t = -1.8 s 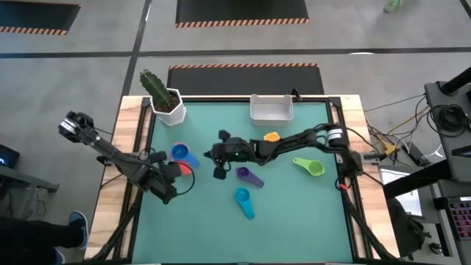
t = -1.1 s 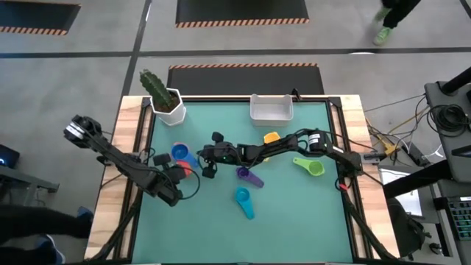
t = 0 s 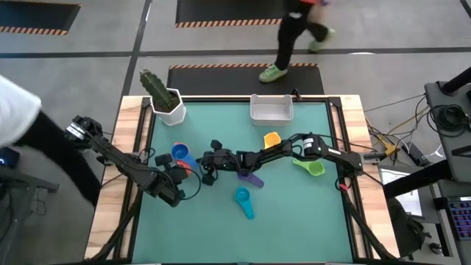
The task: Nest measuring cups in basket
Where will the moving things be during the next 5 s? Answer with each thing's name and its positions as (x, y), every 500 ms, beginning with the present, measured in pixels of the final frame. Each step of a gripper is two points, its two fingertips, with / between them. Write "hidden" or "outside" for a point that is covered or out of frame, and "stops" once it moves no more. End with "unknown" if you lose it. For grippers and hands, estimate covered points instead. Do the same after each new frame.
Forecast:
robot's left gripper: (182, 173)/(182, 173) (182, 173)/(182, 173) (183, 172)/(183, 172) (184, 172)/(184, 172) (184, 172)/(184, 172) (184, 172)/(184, 172) (184, 172)/(184, 172) (184, 172)/(184, 172) (197, 175)/(197, 175) (198, 181)/(198, 181) (190, 170)/(190, 170)
robot's right gripper: (196, 160)/(196, 160) (193, 166)/(193, 166) (194, 163)/(194, 163) (193, 165)/(193, 165) (193, 165)/(193, 165) (194, 167)/(194, 167) (193, 169)/(193, 169) (193, 166)/(193, 166) (228, 160)/(228, 160) (257, 156)/(257, 156) (258, 145)/(260, 143)

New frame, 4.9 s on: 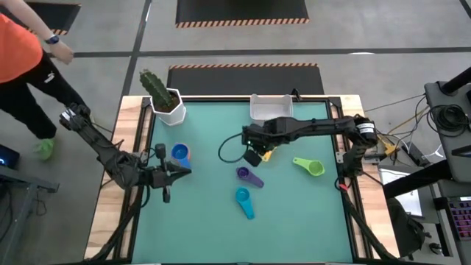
yellow measuring cup: (271, 144) (271, 144) (271, 144) (271, 144) (271, 144) (268, 144) (260, 143) (244, 143) (229, 141) (218, 138) (209, 136)
robot's right gripper: (258, 147)/(259, 146) (258, 144)/(263, 140) (261, 143)/(266, 138) (262, 143)/(266, 139) (263, 144)/(266, 141) (264, 144)/(264, 143) (257, 142)/(257, 142) (237, 142)/(237, 142) (224, 140)/(224, 140) (213, 139)/(213, 139) (203, 141)/(203, 141)

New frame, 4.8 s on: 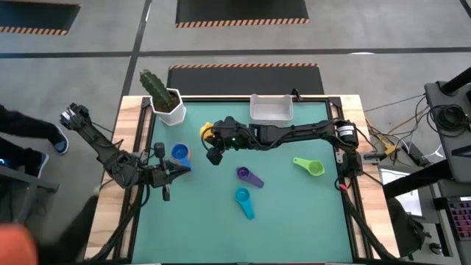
yellow measuring cup: (211, 135) (206, 136) (200, 136) (194, 138) (183, 145) (184, 147) stops
robot's right gripper: (206, 138)/(206, 138) (200, 141)/(200, 141) (195, 140)/(195, 140) (189, 143)/(189, 143) (179, 149)/(179, 149) (180, 151)/(180, 151) stops

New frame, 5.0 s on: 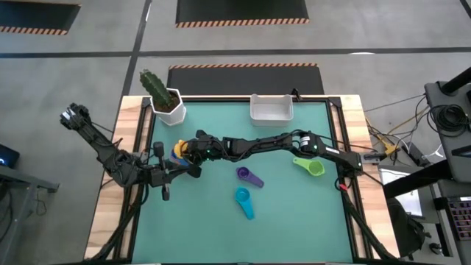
robot's left gripper: (190, 168)/(190, 168) (190, 168)/(190, 168) (189, 165)/(189, 165) (181, 186)/(181, 186) (179, 178)/(179, 178) (182, 175)/(182, 175) stops
robot's right gripper: (181, 154)/(182, 153) (183, 155)/(184, 152) (199, 145)/(199, 145) (202, 138)/(202, 138) (198, 139)/(198, 139) (199, 143)/(199, 143) (199, 145)/(199, 145) (198, 152)/(198, 152) (197, 157)/(197, 157) (195, 163)/(195, 163) (194, 161)/(194, 161)

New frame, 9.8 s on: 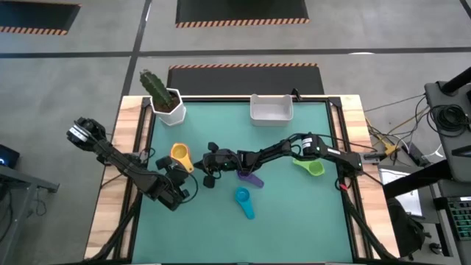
robot's left gripper: (186, 173)/(186, 173) (186, 173)/(186, 173) (189, 180)/(189, 180) (203, 194)/(203, 194) (198, 180)/(198, 180) (193, 167)/(193, 167) stops
robot's right gripper: (193, 165)/(193, 165) (193, 165)/(193, 165) (194, 163)/(194, 163) (211, 162)/(211, 162) (241, 180)/(241, 180) (259, 198)/(259, 198) (283, 191)/(283, 191) (291, 178)/(291, 178) (297, 168)/(300, 163) (299, 167)/(304, 157) (297, 165)/(302, 155)

